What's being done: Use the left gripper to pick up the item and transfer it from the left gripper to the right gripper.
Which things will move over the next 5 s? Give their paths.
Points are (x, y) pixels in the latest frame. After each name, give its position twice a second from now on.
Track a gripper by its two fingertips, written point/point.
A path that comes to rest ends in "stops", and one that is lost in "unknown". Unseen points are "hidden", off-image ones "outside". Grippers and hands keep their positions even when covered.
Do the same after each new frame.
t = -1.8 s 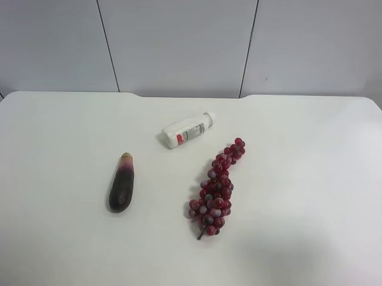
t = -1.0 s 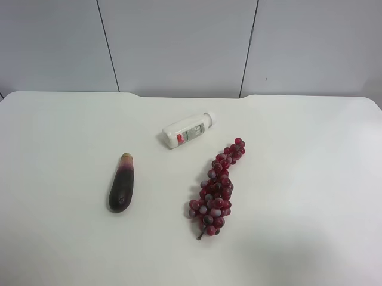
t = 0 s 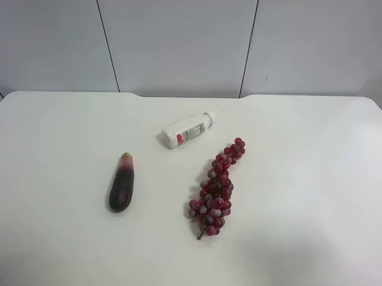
purple eggplant: (122, 185) (122, 185) (122, 185) (122, 185) (122, 185) (122, 185) (121, 185) (117, 187) (112, 164) (114, 158) (118, 173)
left gripper: outside (2, 182)/(61, 170) (46, 190)/(102, 179) (78, 199)/(130, 188) (88, 205)/(138, 194) (93, 203)/(140, 192) (95, 203)/(139, 193) (102, 203)/(130, 198) (101, 181)/(125, 180) (107, 176)/(125, 177) (111, 191)/(123, 196)

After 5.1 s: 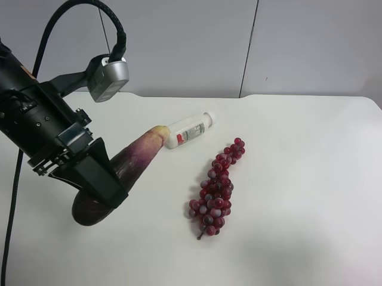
purple eggplant: (119, 177) (138, 157) (142, 150) (143, 149) (143, 149) (143, 148) (143, 148) (142, 150) (138, 154) (137, 155) (138, 159)
left gripper: (112, 196)/(122, 201) (132, 176)/(143, 178) (137, 170)/(148, 171) (138, 169)/(148, 171) (139, 169)/(148, 171) (139, 169)/(148, 171) (139, 169)/(148, 171) (137, 171)/(146, 173) (133, 174)/(142, 176) (132, 175)/(141, 177) (130, 176)/(140, 180)
right gripper: outside outside outside outside outside (262, 78)/(254, 165) (195, 88)/(207, 174) (160, 97)/(182, 175) (140, 109)/(167, 180) (139, 112)/(165, 173) (145, 131)/(160, 163)

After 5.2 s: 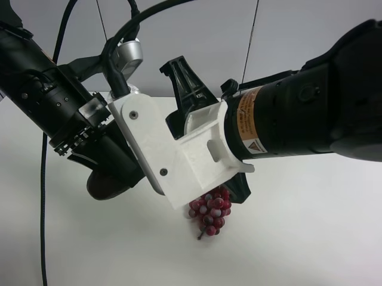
purple eggplant: (138, 160) (137, 170) (137, 170) (137, 170) (137, 170) (137, 170) (137, 170) (136, 170) (135, 169) (152, 146) (200, 113)
left gripper: (130, 177)/(139, 181) (131, 173)/(147, 181) (127, 169)/(153, 186) (113, 163)/(135, 178) (88, 154)/(101, 165) (64, 149)/(73, 157) outside outside outside outside outside
right gripper: (147, 138)/(158, 160) (144, 148)/(157, 169) (144, 148)/(157, 169) (144, 148)/(157, 169) (144, 148)/(157, 169) (144, 148)/(157, 169) (144, 148)/(157, 169) (144, 148)/(157, 169) (144, 148)/(156, 170) (171, 133)/(176, 157) (221, 111)/(217, 130)

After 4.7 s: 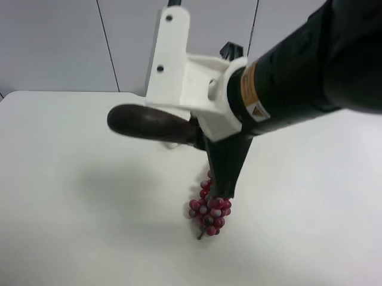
purple eggplant: (167, 127) (226, 101) (285, 108) (298, 138) (289, 152) (285, 159) (284, 164) stops
right gripper: (193, 120)/(193, 145) (243, 103)/(235, 119) (296, 114)/(286, 122) (301, 142)/(303, 149) (285, 155)/(298, 163) (278, 162)/(308, 163) (286, 139)/(335, 135) outside outside outside outside

